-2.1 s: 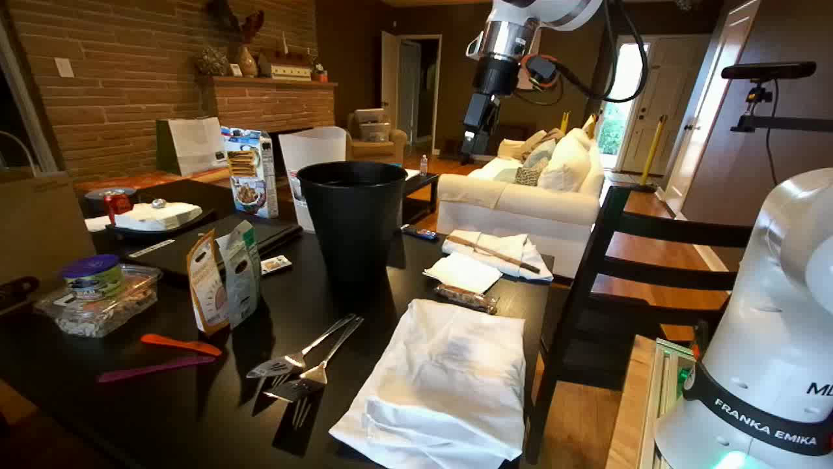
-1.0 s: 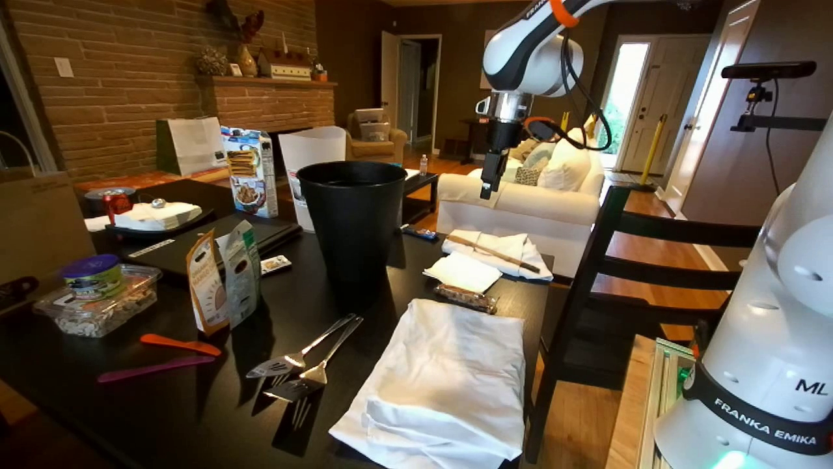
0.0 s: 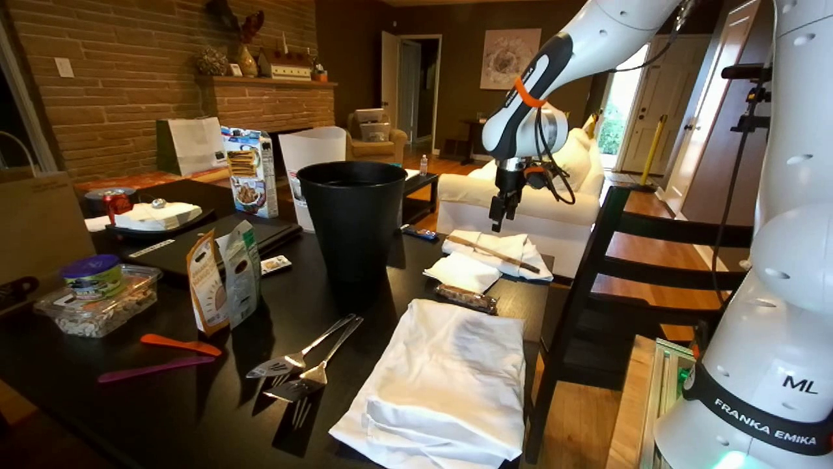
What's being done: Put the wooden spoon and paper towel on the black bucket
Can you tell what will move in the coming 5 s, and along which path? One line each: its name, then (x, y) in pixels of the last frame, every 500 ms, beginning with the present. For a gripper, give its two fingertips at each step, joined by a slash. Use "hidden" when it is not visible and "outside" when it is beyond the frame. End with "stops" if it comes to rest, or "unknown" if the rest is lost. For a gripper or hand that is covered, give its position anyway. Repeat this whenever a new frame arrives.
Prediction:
wooden spoon: (489, 253) (489, 253) (490, 253) (491, 254) (490, 253) (488, 233) (487, 212) (487, 210) (487, 210) (483, 206) (464, 189)
gripper: (510, 218)/(497, 230) (502, 240)/(487, 252) (496, 248)/(481, 259) (489, 250)/(481, 255) (485, 249)/(482, 251) (484, 233)/(481, 234) (482, 205)/(478, 206) (482, 207)/(479, 208) (482, 207)/(479, 208) (480, 204)/(476, 205) (437, 166)/(432, 166)

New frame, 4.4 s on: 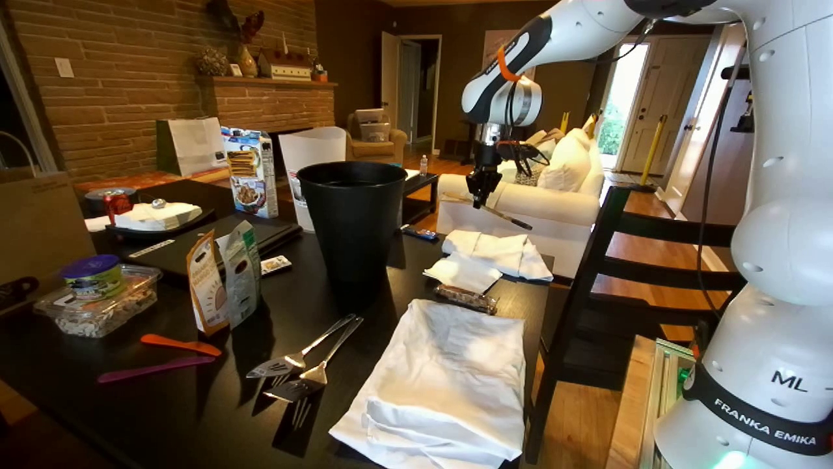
wooden spoon: (487, 210) (468, 193) (449, 176) (429, 160) (405, 156) (379, 161) (358, 167) (350, 169) stops
gripper: (482, 207)/(479, 207) (445, 173)/(441, 173) (421, 152)/(415, 151) (430, 154)/(424, 153) (411, 154)/(404, 153) (383, 160)/(377, 159) (369, 166)/(363, 164) (362, 170)/(356, 168) (358, 169)/(352, 168) (359, 170)/(350, 167) (367, 166)/(342, 158)

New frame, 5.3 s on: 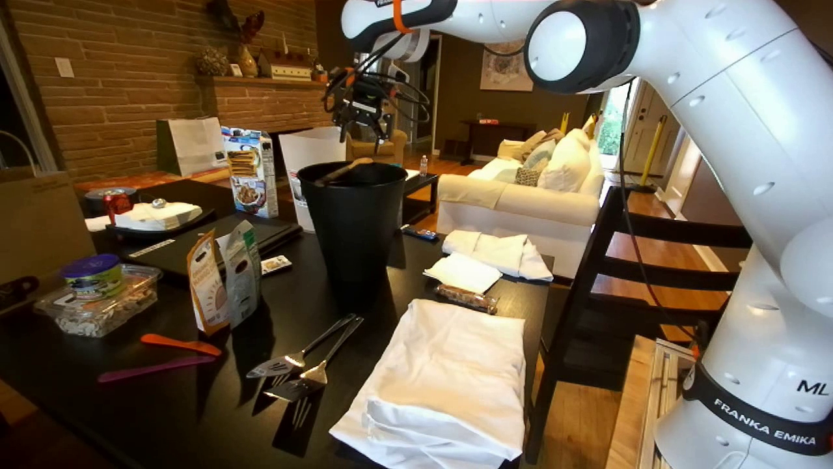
gripper: (376, 152)/(345, 142) (408, 133)/(376, 122) (445, 146)/(413, 139) (460, 169)/(431, 166) (464, 176)/(435, 174) (470, 210)/(445, 212) (469, 241)/(447, 251) (461, 256)/(443, 271) (456, 261)/(437, 277) (447, 263)/(427, 278) (440, 271)/(423, 285)

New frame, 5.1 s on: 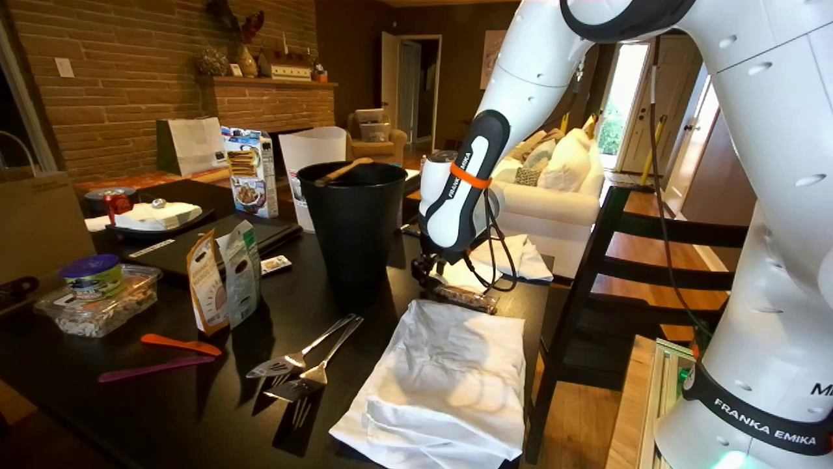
white paper towel: (465, 272) (466, 272) (464, 269) (456, 253) (451, 221) (434, 197) (418, 181) (412, 173) (406, 164) (387, 156) (364, 149)
gripper: (439, 273)/(423, 285) (436, 275)/(432, 279) (438, 264)/(437, 264) (445, 226)/(444, 226) (450, 189)/(449, 189) (432, 155)/(430, 155) (425, 148)/(425, 148) (422, 137)/(421, 137) (411, 125)/(410, 125) (383, 123)/(382, 123) (364, 117)/(363, 117)

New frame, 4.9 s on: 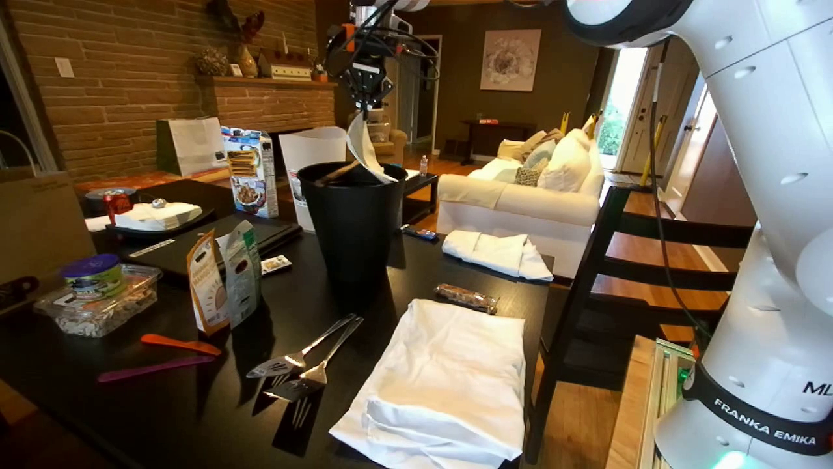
white paper towel: (366, 149) (350, 150) (346, 153) (342, 157) (341, 160) (340, 163) (340, 167) (346, 172) stops
gripper: (366, 118)/(365, 118) (356, 117)/(355, 117) (346, 122)/(345, 122) (336, 127)/(335, 126) (330, 133)/(329, 133) (328, 140)/(327, 139) (330, 144)/(328, 143) (336, 148)/(323, 139) (342, 146)/(317, 131) (353, 127)/(324, 115) (377, 106)/(342, 100)

